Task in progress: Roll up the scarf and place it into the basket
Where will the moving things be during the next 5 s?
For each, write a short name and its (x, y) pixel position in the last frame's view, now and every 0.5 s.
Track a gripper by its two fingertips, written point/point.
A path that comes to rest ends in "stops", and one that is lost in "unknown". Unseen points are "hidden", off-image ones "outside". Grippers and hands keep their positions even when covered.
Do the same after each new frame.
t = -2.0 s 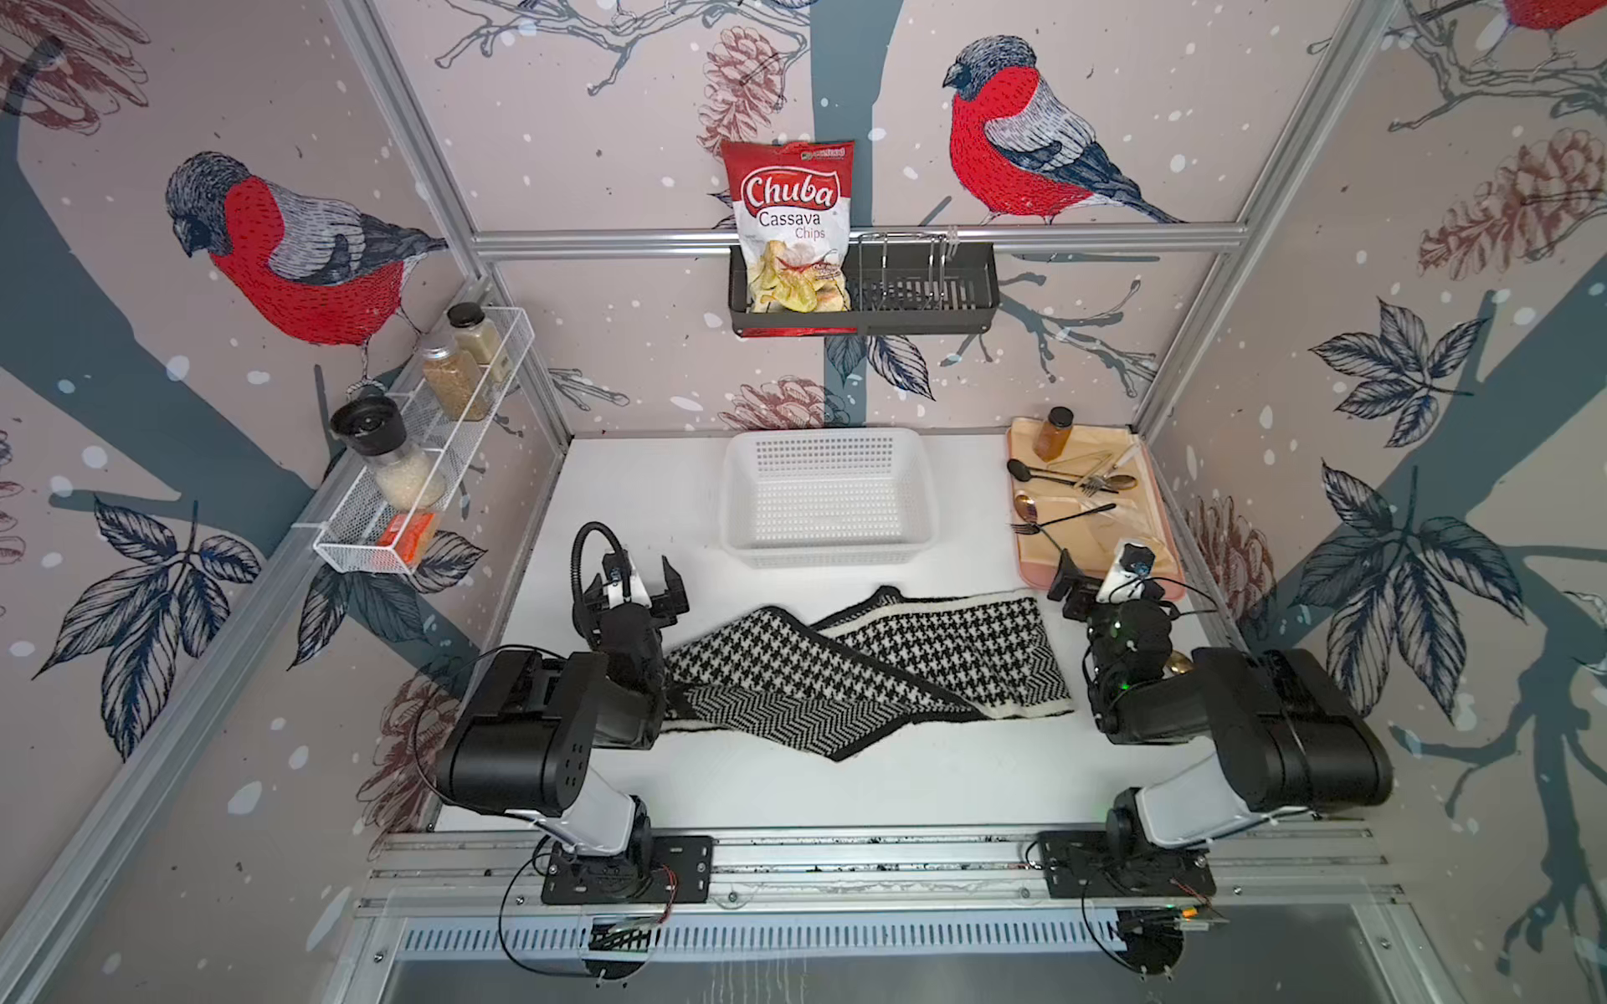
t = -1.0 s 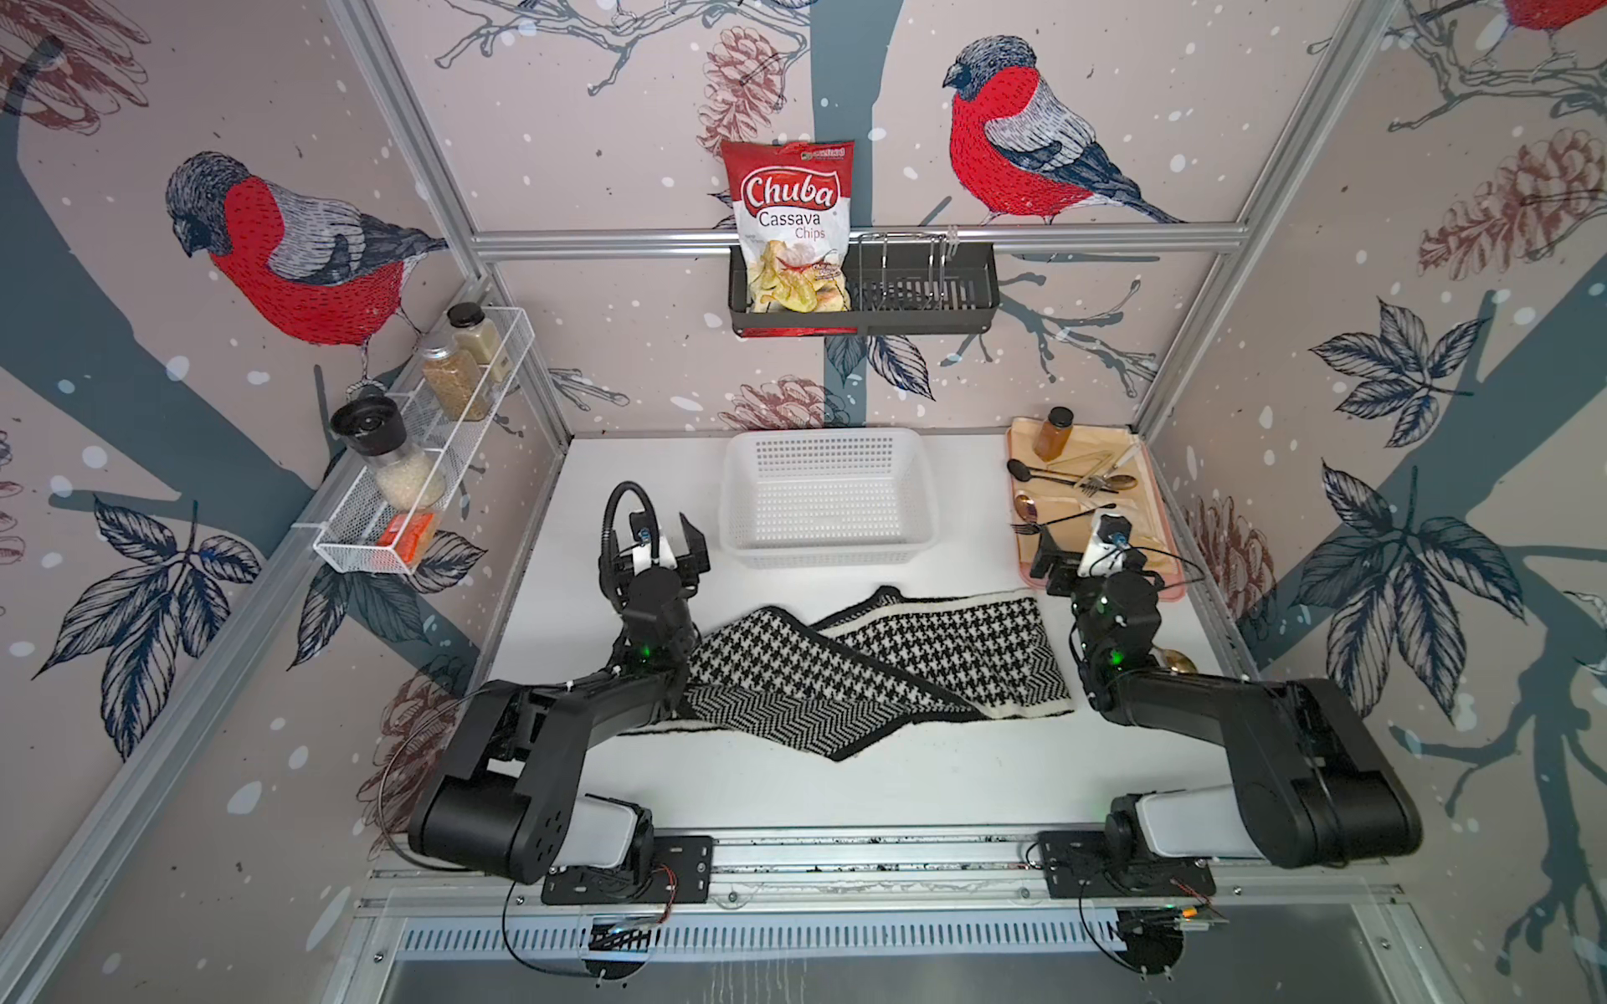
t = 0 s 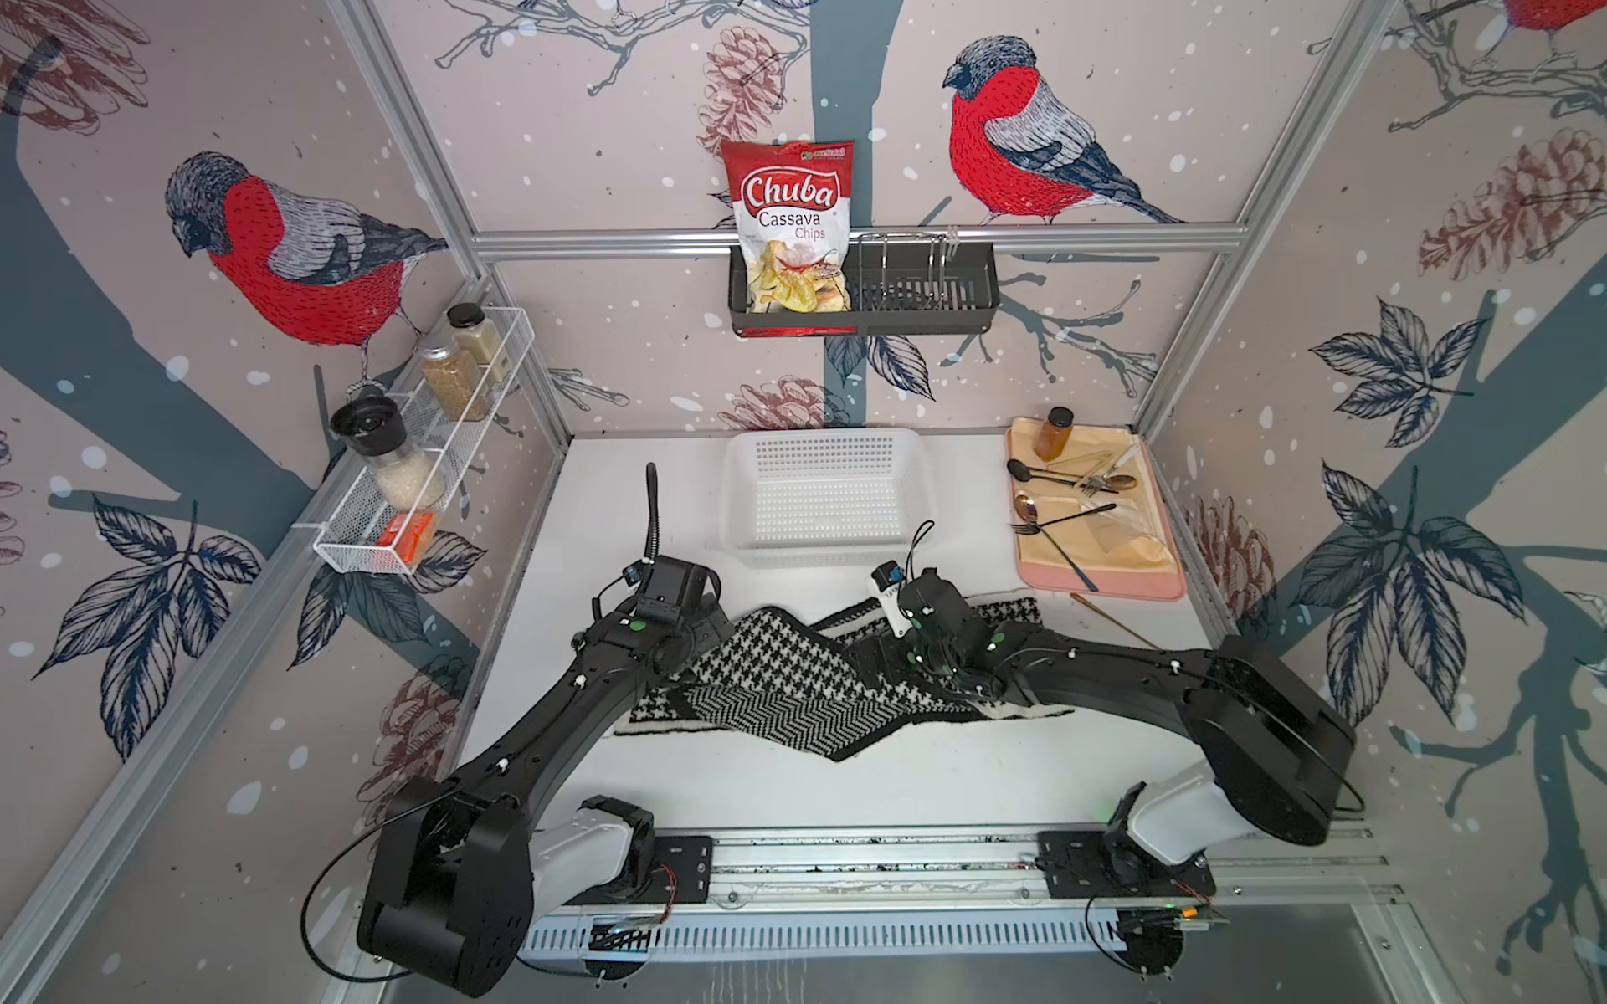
black and white patterned scarf: (856, 670) (849, 667) (819, 655) (821, 655) (819, 648) (851, 650) (854, 657) (849, 658) (839, 660) (806, 665) (813, 653)
left gripper: (696, 645)/(728, 627) (666, 660)/(693, 650) (684, 559)/(693, 548) (709, 531)/(712, 519) (732, 530)/(730, 515) (710, 555)/(735, 592) (696, 665)/(719, 644) (686, 661)/(702, 650) (683, 634)/(696, 622) (693, 622)/(726, 605) (678, 668)/(711, 650)
right gripper: (846, 653)/(876, 675) (845, 658)/(870, 691) (834, 648)/(856, 682) (779, 629)/(802, 657) (764, 541)/(782, 533) (836, 511)/(849, 506) (900, 613)/(912, 617) (902, 639)/(916, 662) (913, 649)/(931, 677) (909, 650)/(927, 680) (904, 585)/(919, 610)

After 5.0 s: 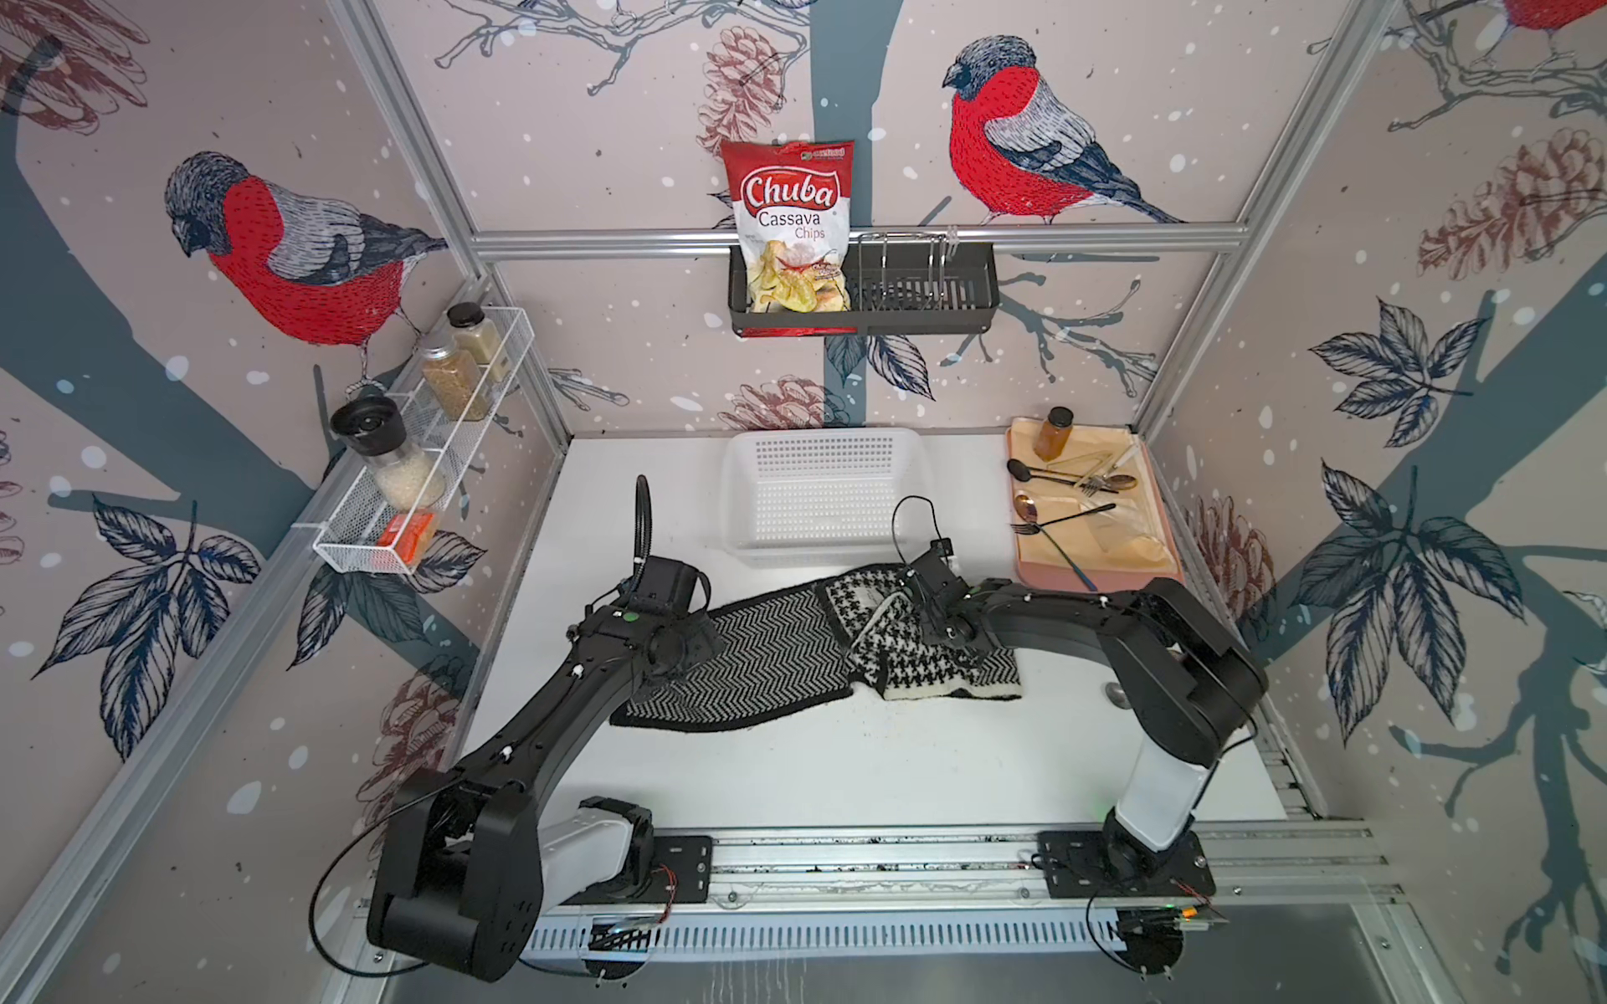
black and white patterned scarf: (813, 653) (839, 644) (844, 643) (844, 647) (827, 657) (826, 658) (821, 645) (809, 640) (800, 639) (803, 635) (857, 644)
left gripper: (678, 668)/(711, 650) (691, 676)/(717, 658) (688, 645)/(718, 616) (697, 657)/(727, 631) (806, 576)/(843, 600) (839, 642)/(854, 627) (794, 574)/(800, 561) (721, 542)/(720, 528) (666, 546)/(664, 531) (692, 534)/(689, 519) (684, 556)/(681, 543)
right gripper: (904, 585)/(919, 610) (906, 591)/(921, 612) (911, 583)/(921, 596) (879, 538)/(889, 536) (975, 659)/(987, 684) (984, 683)/(997, 708) (956, 659)/(970, 693) (946, 642)/(958, 679) (928, 651)/(936, 689) (934, 631)/(946, 664) (981, 637)/(989, 672)

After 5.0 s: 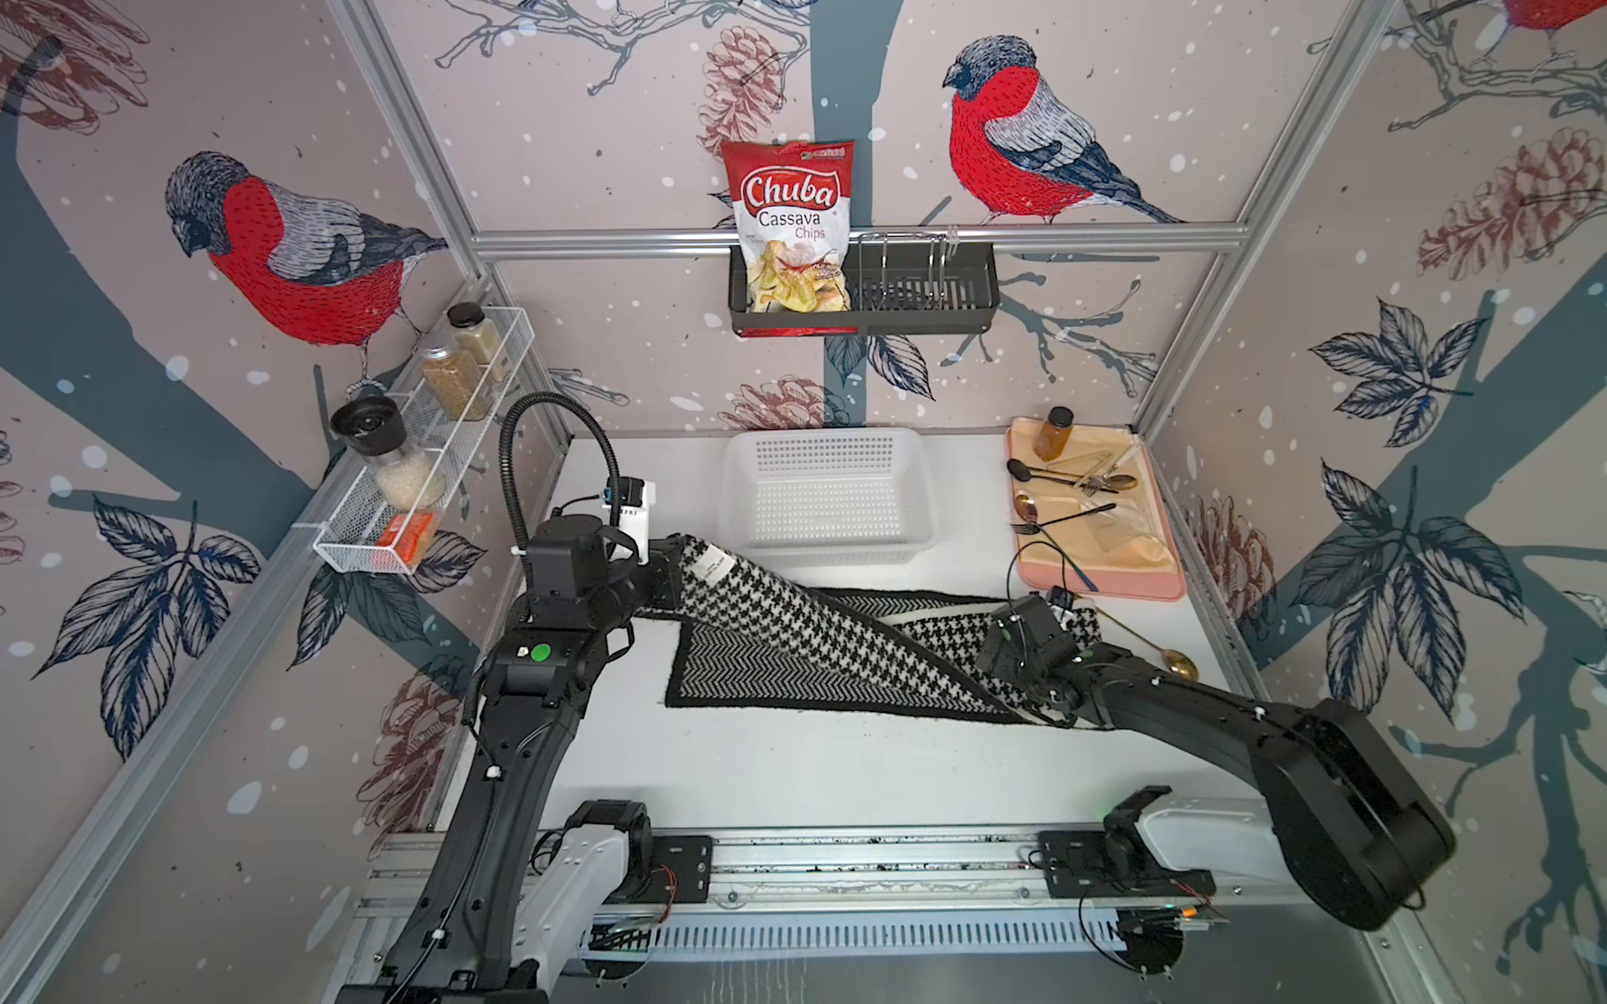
black and white patterned scarf: (861, 645) (866, 648) (879, 653) (879, 655) (878, 654) (871, 646) (879, 651) (884, 657) (884, 665) stops
left gripper: (683, 557)/(680, 545) (698, 557)/(696, 545) (767, 606)/(764, 594) (772, 609)/(769, 598) (754, 593)/(755, 580) (686, 566)/(701, 542) (663, 567)/(690, 526) (668, 629)/(698, 575) (673, 678)/(703, 617) (693, 698)/(721, 655) (771, 708)/(788, 663)
right gripper: (984, 638)/(992, 673) (901, 580)/(919, 620) (844, 530)/(832, 566) (814, 576)/(830, 605) (799, 618)/(809, 627) (800, 586)/(812, 582) (769, 622)/(780, 616) (743, 694)/(757, 690) (743, 763)/(761, 761) (786, 735)/(821, 761) (942, 595)/(949, 638)

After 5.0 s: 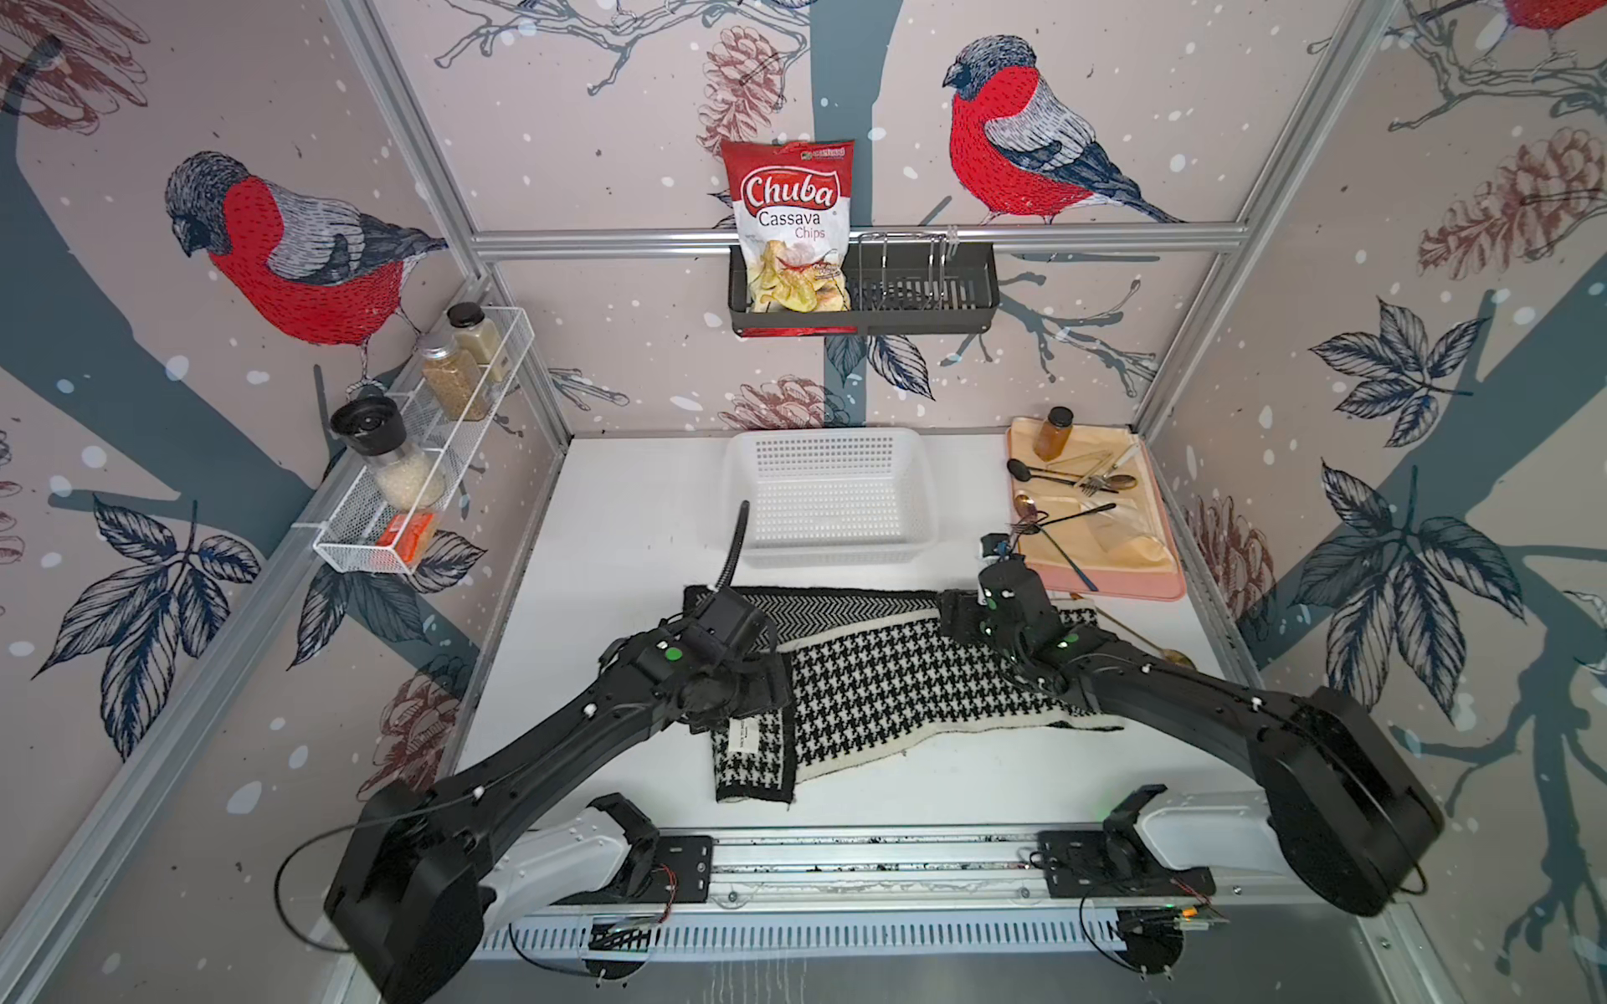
black and white patterned scarf: (876, 675) (876, 675) (872, 673) (879, 661) (884, 646) (896, 631) (925, 617) (886, 636) (874, 631) (874, 653) (884, 638)
left gripper: (771, 708)/(788, 663) (785, 723)/(804, 700) (777, 712)/(793, 700) (826, 640)/(839, 630) (869, 574)/(875, 561) (927, 514)/(927, 499) (996, 489)/(996, 476) (828, 558)/(830, 543) (810, 559)/(810, 546) (786, 597)/(791, 582) (741, 585)/(743, 572)
right gripper: (942, 595)/(949, 638) (994, 600)/(997, 640) (1003, 600)/(1007, 642) (1020, 582)/(1021, 622) (1050, 571)/(1041, 610) (1096, 564)/(1076, 600) (1164, 557)/(1134, 588) (1075, 551)/(1056, 589) (1002, 586)/(988, 621) (974, 607)/(967, 645) (994, 597)/(984, 633)

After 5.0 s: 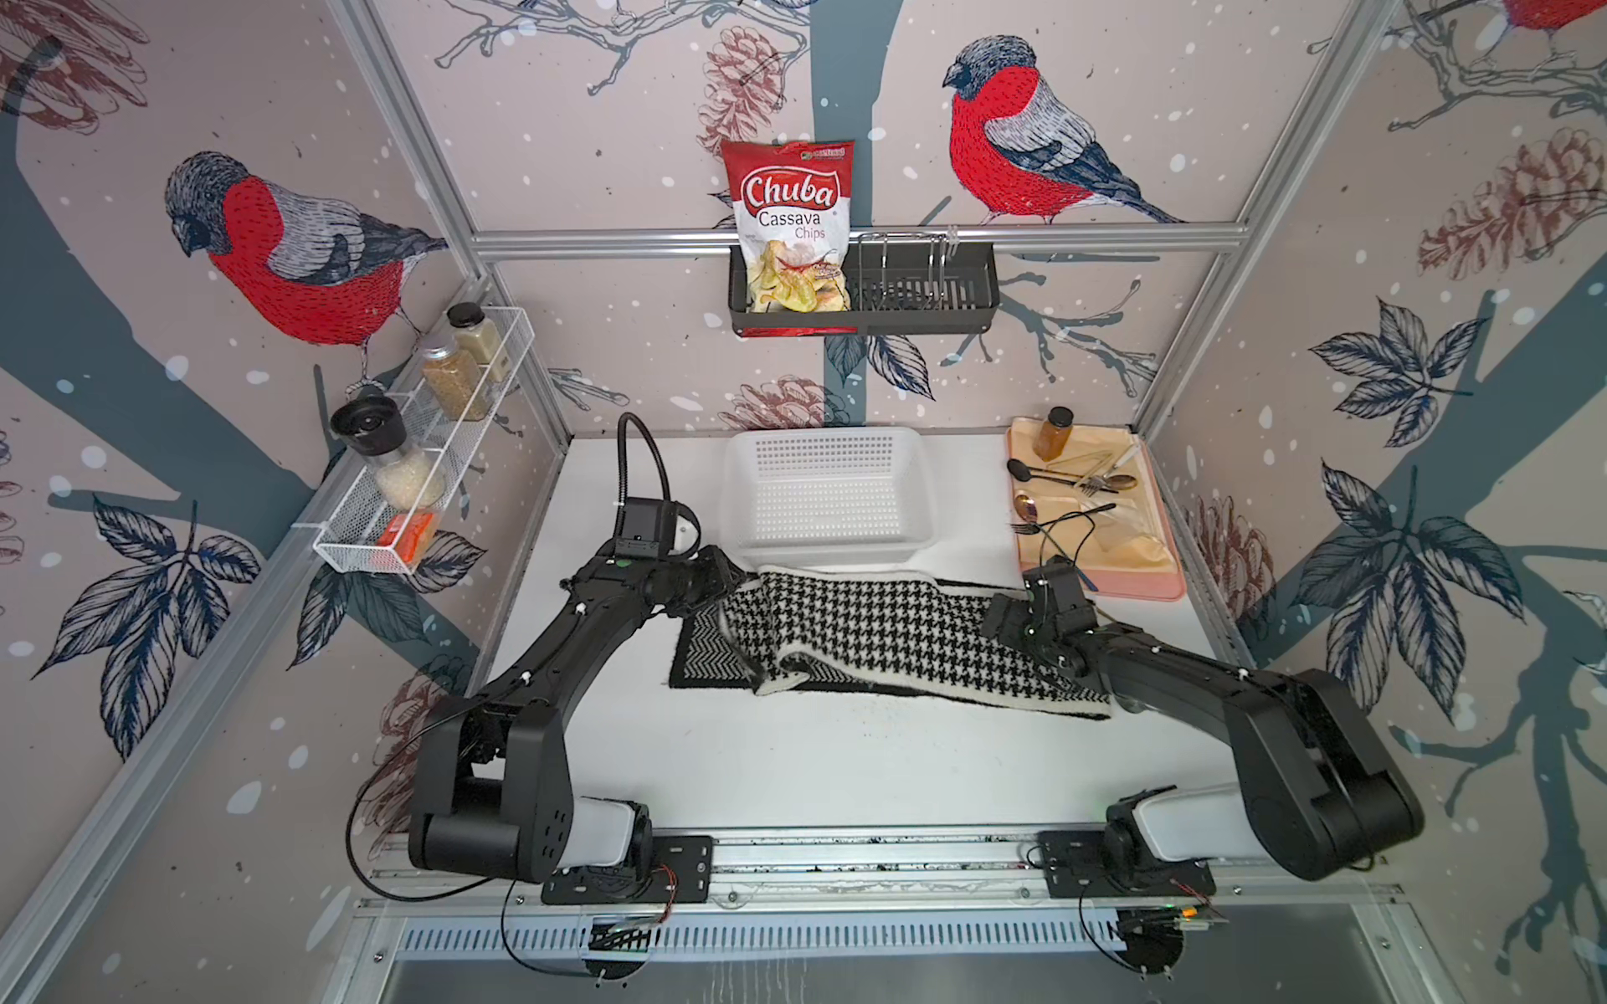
black and white patterned scarf: (884, 638) (889, 640) (889, 640) (889, 640) (880, 639) (857, 637) (836, 635) (821, 635) (798, 633) (796, 606) (847, 576)
left gripper: (741, 585)/(743, 572) (711, 622)/(726, 597) (696, 636)/(717, 613) (683, 625)/(705, 598) (689, 613)/(707, 592) (662, 587)/(667, 572) (626, 579)/(631, 564) (612, 580)/(616, 565) (621, 555)/(622, 540) (756, 443)/(753, 431) (998, 366)/(995, 354)
right gripper: (994, 597)/(984, 633) (994, 592)/(987, 630) (992, 595)/(984, 631) (994, 597)/(984, 634) (985, 598)/(978, 637) (966, 604)/(964, 645) (963, 599)/(960, 639) (952, 589)/(948, 630) (916, 611)/(918, 653) (957, 592)/(951, 633) (1086, 572)/(1062, 607)

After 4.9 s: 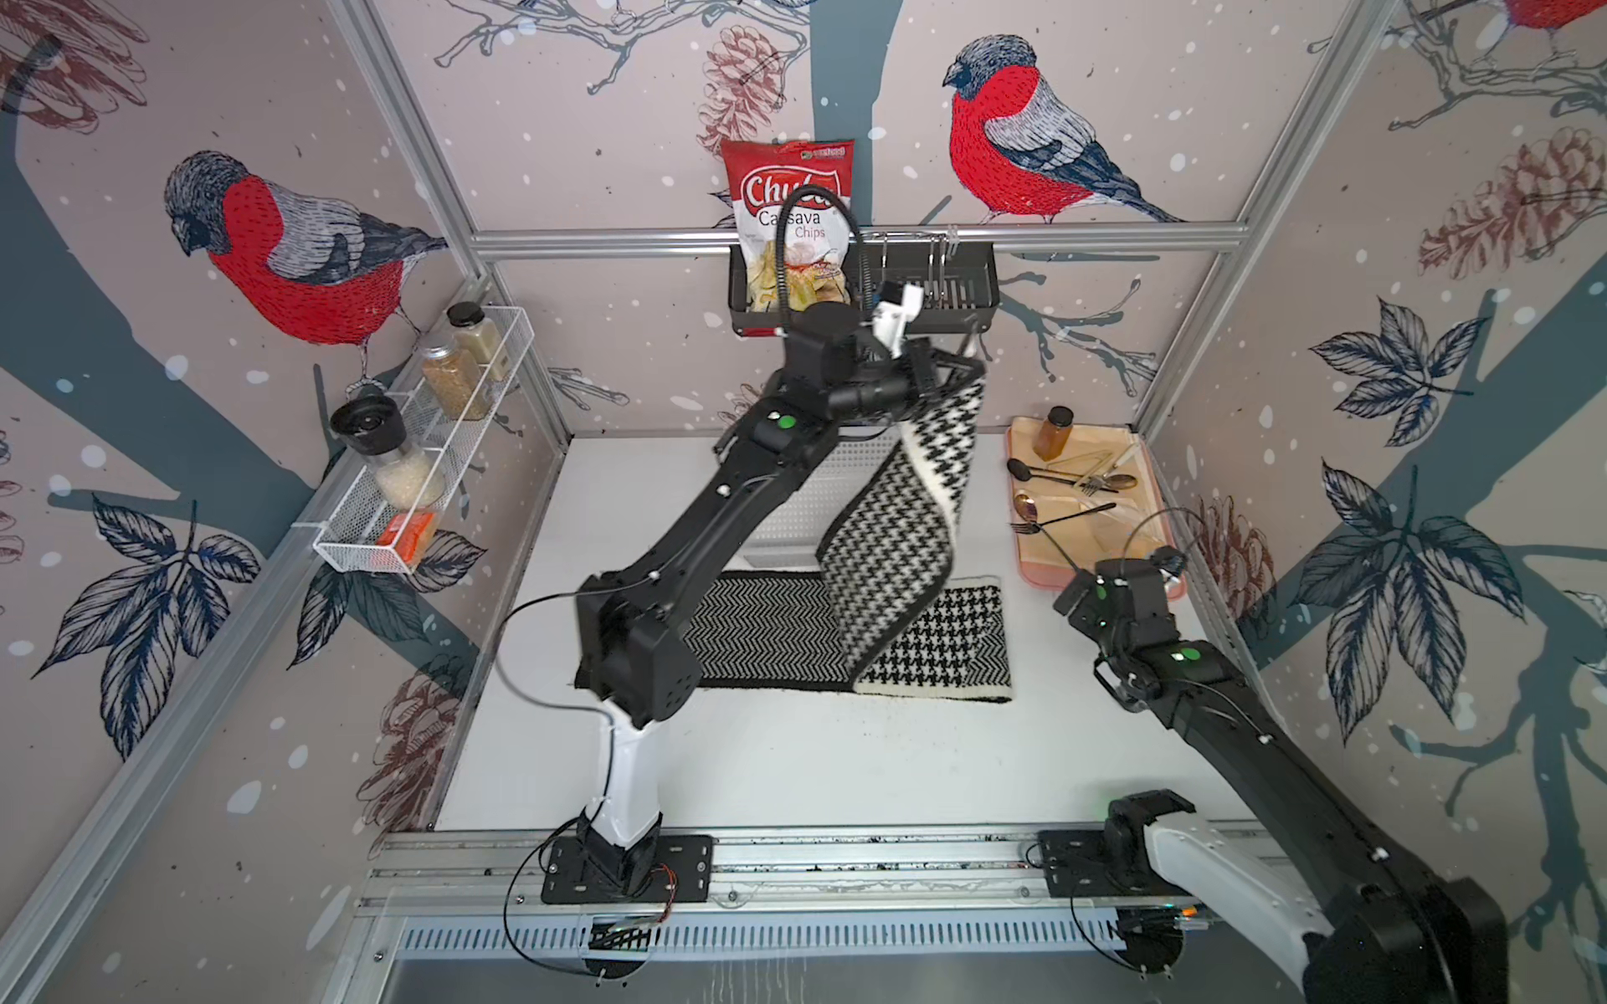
black and white patterned scarf: (839, 582) (880, 553) (873, 543) (865, 544) (863, 541) (859, 538) (856, 549) (834, 582) (825, 605) (810, 616) (796, 630)
left gripper: (979, 376)/(977, 364) (1071, 326)/(1069, 314) (1043, 278)/(1039, 265) (1024, 275)/(1019, 262) (1016, 259)/(1011, 246) (1004, 250)/(999, 238) (952, 292)/(947, 279) (806, 391)/(803, 378) (727, 471)/(723, 459) (684, 517)/(684, 505) (640, 590)/(643, 577)
right gripper: (1077, 572)/(1055, 607) (1121, 570)/(1090, 605) (1047, 602)/(1045, 655) (971, 648)/(978, 700) (961, 654)/(966, 693) (961, 663)/(971, 693) (1000, 664)/(1010, 677) (984, 634)/(996, 654) (1000, 636)/(1010, 653) (978, 654)/(975, 678) (939, 670)/(921, 705)

